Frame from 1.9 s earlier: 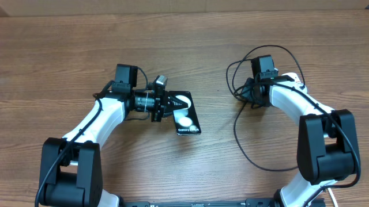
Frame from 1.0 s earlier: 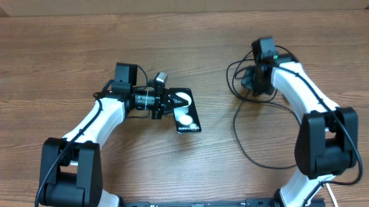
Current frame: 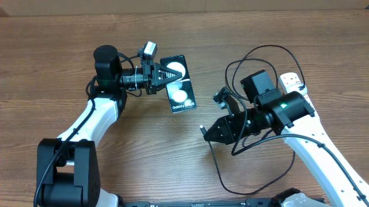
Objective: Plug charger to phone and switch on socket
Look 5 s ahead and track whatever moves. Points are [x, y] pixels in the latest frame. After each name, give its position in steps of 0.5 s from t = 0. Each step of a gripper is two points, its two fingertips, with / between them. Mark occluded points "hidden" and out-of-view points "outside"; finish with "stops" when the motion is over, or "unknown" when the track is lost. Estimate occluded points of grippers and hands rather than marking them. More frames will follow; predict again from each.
black charger cable plug: [203, 129] [196, 116] [190, 117] [188, 114] [189, 114] [190, 113] [189, 109] [192, 111] hidden hidden hidden
robot's left gripper: [181, 76]/[181, 76] [183, 75]/[183, 75] [182, 73]/[182, 73] [184, 75]/[184, 75] [184, 76]/[184, 76] [183, 75]/[183, 74] [182, 71]/[182, 71] [187, 73]/[187, 73] [189, 77]/[189, 77] stops
robot's right gripper: [207, 137]/[207, 137] [199, 124]/[199, 124] [192, 126]/[192, 126] [192, 124]/[192, 123] [193, 123]/[193, 123] [192, 119]/[193, 119] [191, 114]/[191, 114] [189, 116]/[197, 113] [194, 124]/[211, 116] [190, 128]/[197, 127] [188, 123]/[188, 123]

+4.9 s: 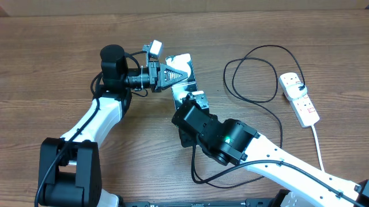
black Galaxy phone: [183, 83] [186, 85] [193, 97] [184, 114] [180, 122] [179, 122] [177, 122] [178, 121] [181, 121] stops
robot's left gripper: [187, 76]/[187, 76] [192, 79]/[192, 79] [196, 90]/[196, 90] [185, 110]/[185, 110] [182, 118]/[184, 117] [180, 118]/[188, 115] [177, 116]/[191, 108] [179, 118]/[197, 113] [174, 115]/[197, 111] [161, 119]/[186, 114] [140, 101]/[168, 97]
robot's right gripper: [188, 124]/[189, 124] [183, 124]/[195, 121] [198, 130]/[230, 122] [217, 124]/[252, 117] [218, 124]/[252, 117] [217, 122]/[252, 116] [217, 122]/[252, 115] [214, 120]/[249, 114] [212, 120]/[247, 114] [211, 120]/[246, 113] [214, 110]/[227, 108]

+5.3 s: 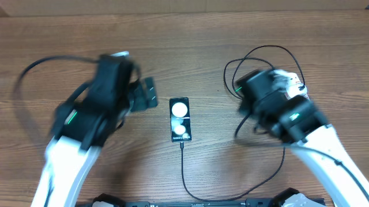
robot's left gripper: [114, 97]/[148, 90] [69, 145]/[106, 133] [67, 149]/[105, 136] [67, 149]/[105, 136] [58, 153]/[95, 136] [34, 193]/[68, 174] outside outside outside outside outside
robot's right gripper: [260, 102]/[260, 102] [315, 97]/[315, 97] [311, 93]/[311, 93] [309, 95]/[309, 95] [305, 99]/[305, 99] [306, 97]/[306, 97] [305, 97]/[305, 97] [303, 100]/[303, 100] outside outside outside

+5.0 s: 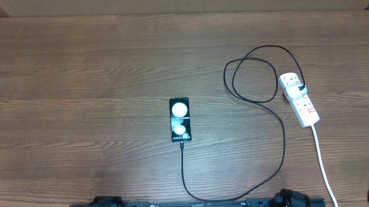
robot's left gripper: outside [49, 145]/[73, 131] [85, 125]/[108, 114] [87, 128]/[112, 117] stops

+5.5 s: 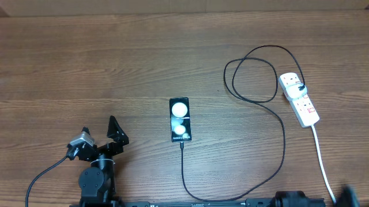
robot's right gripper: [353, 184]/outside [297, 114]/[323, 116] [301, 110]/[326, 117] [294, 107]/[318, 116] [294, 109]/[317, 120] [286, 111]/[314, 119] [285, 112]/[314, 119] [290, 111]/[319, 121] [281, 113]/[312, 118] stops

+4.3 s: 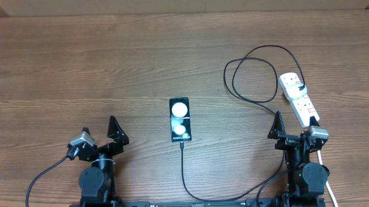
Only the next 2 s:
robot's left gripper: [87, 128]/[112, 117] [86, 128]/[112, 117] [94, 123]/[125, 121] stops

